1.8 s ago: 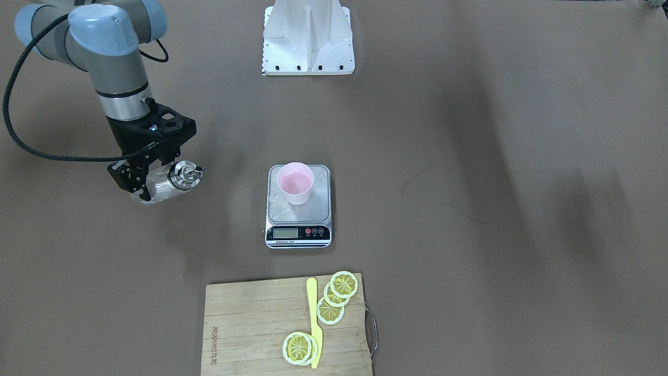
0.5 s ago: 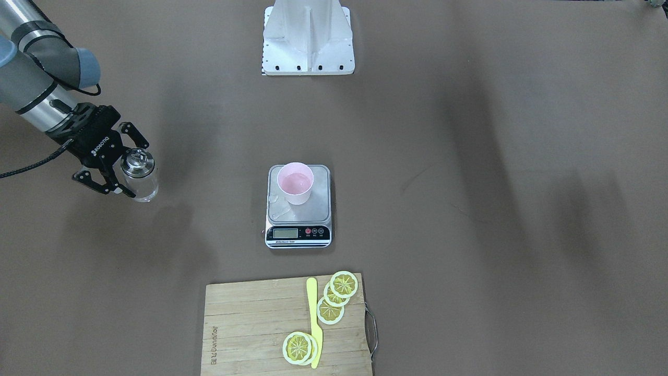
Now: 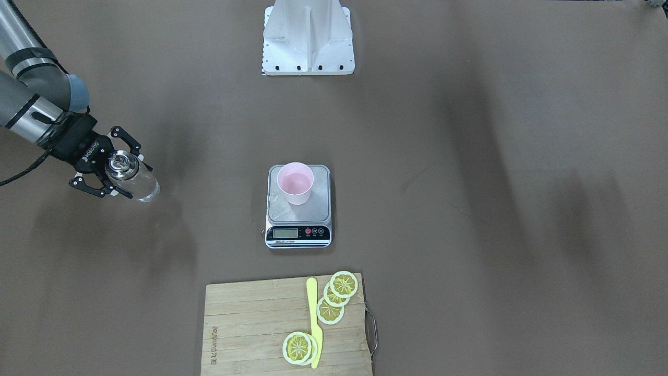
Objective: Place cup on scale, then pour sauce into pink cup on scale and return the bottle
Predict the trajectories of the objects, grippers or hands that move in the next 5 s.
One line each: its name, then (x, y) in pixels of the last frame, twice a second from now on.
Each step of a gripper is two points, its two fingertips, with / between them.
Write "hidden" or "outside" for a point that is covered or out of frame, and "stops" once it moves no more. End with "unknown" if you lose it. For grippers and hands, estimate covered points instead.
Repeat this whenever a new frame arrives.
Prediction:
robot's right gripper: (149, 172)/(131, 196) (146, 173)/(129, 197) (148, 175)/(131, 199) (153, 179)/(137, 203) (157, 182)/(141, 205) (156, 184)/(140, 207) (156, 185)/(140, 208) (156, 186)/(140, 209) (156, 180)/(134, 211) (154, 179)/(131, 211) (145, 175)/(121, 208)

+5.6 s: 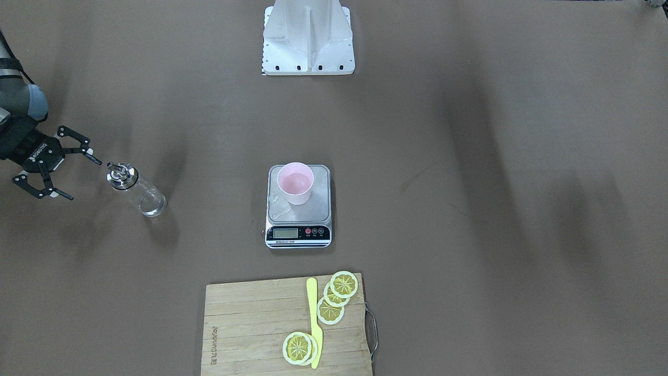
robot's right gripper: (100, 166)/(73, 197) (39, 173)/(3, 201) outside outside outside outside outside outside outside outside outside

